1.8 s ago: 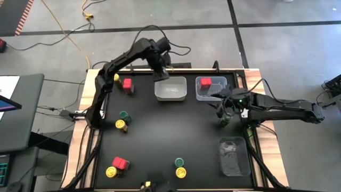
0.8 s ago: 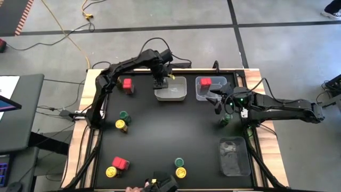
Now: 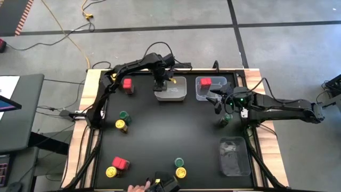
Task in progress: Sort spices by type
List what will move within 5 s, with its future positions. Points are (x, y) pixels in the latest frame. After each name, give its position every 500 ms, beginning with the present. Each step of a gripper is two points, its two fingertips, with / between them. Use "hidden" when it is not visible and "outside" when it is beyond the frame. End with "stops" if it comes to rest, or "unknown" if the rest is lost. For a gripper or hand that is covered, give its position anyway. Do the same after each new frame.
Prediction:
robot's left gripper: (162, 81)/(161, 87) (164, 79)/(163, 85) (164, 79)/(163, 86) (164, 80)/(163, 87) (163, 78)/(162, 85) (162, 78)/(162, 85) (157, 75)/(159, 83) (169, 96)/(171, 105) (185, 120)/(186, 130) (178, 125)/(179, 135) (153, 122)/(154, 132)
robot's right gripper: (206, 98)/(210, 90) (206, 98)/(210, 90) (206, 98)/(210, 90) (206, 98)/(210, 90) (206, 98)/(210, 91) (206, 98)/(210, 91) (206, 98)/(210, 91) (206, 110)/(209, 102) (213, 118)/(213, 108) (205, 125)/(206, 114) (195, 134)/(200, 125)

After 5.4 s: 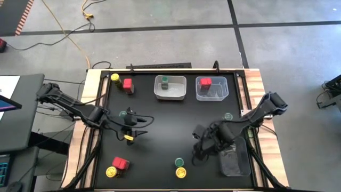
yellow-capped spice jar: (181, 172) (181, 172) (181, 172) (181, 172) (181, 172) (181, 172) (181, 172) (181, 172) (181, 172) (188, 168) (204, 159)
robot's right gripper: (197, 148)/(203, 139) (204, 153)/(210, 143) (202, 158)/(211, 147) (195, 167)/(207, 160) (180, 173)/(193, 166) (176, 176)/(189, 169) (175, 176)/(189, 169) (176, 175)/(188, 171) (178, 176)/(187, 172) (187, 175)/(196, 168) (201, 161)/(206, 151)

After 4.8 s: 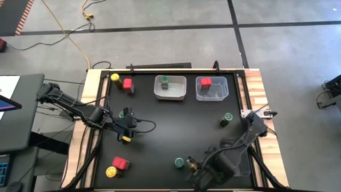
yellow-capped spice jar: (193, 166) (219, 149) (235, 147) stops
robot's right gripper: (193, 168)/(201, 159) (220, 152)/(224, 141) (240, 151)/(242, 142) (241, 154)/(243, 144) (240, 151)/(242, 142) (238, 148)/(241, 140) (238, 149)/(240, 141) stops

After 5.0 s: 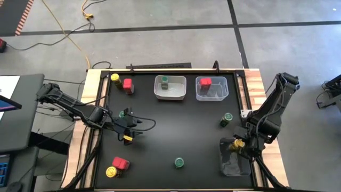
robot's left gripper: (143, 124)/(143, 133) (143, 123)/(143, 133) (143, 124)/(143, 133) (143, 121)/(144, 130) (146, 107)/(149, 115) (136, 86)/(141, 94) (128, 79)/(134, 86) (126, 80)/(134, 83) (125, 84)/(133, 85) (124, 83)/(132, 84) (124, 81)/(132, 82)
robot's right gripper: (237, 152)/(241, 139) (241, 149)/(244, 137) (232, 140)/(237, 129) (209, 129)/(214, 117) (196, 113)/(204, 106) (189, 102)/(197, 97) (187, 100)/(195, 95) (196, 95)/(206, 90) stops

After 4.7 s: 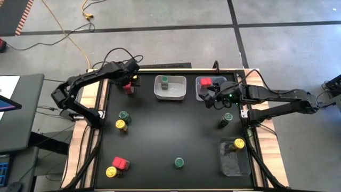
red-lidded spice container: (128, 86) (128, 86) (128, 86) (128, 86) (128, 86) (128, 86) (128, 86) (129, 86) (130, 88) (132, 91) (145, 96)
robot's left gripper: (125, 82)/(133, 83) (124, 81)/(132, 82) (123, 82)/(131, 83) (123, 81)/(131, 82) (123, 80)/(132, 82) (123, 80)/(133, 81) (123, 82)/(133, 82) (125, 84)/(134, 85) (126, 86)/(132, 87) (131, 87)/(136, 91) (143, 94)/(146, 101)

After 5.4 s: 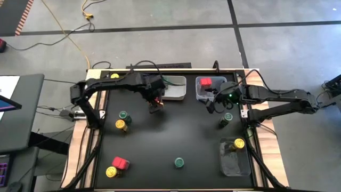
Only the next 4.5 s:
red-lidded spice container: (156, 101) (174, 109) (183, 116) (186, 120) stops
robot's left gripper: (156, 100)/(158, 106) (172, 107)/(173, 114) (181, 113)/(180, 120) (187, 114)/(187, 122) (186, 115)/(187, 123) (187, 115)/(188, 123) (187, 113)/(188, 123) (178, 111)/(178, 120) (174, 119)/(173, 128) (162, 111)/(162, 121)
robot's right gripper: (198, 100)/(204, 90) (201, 102)/(207, 92) (211, 107)/(217, 97) (214, 109)/(220, 98) (216, 109)/(221, 99) (216, 109)/(221, 99) (216, 109)/(221, 98) (211, 112)/(214, 99) (198, 120)/(199, 107) (187, 123)/(187, 110)

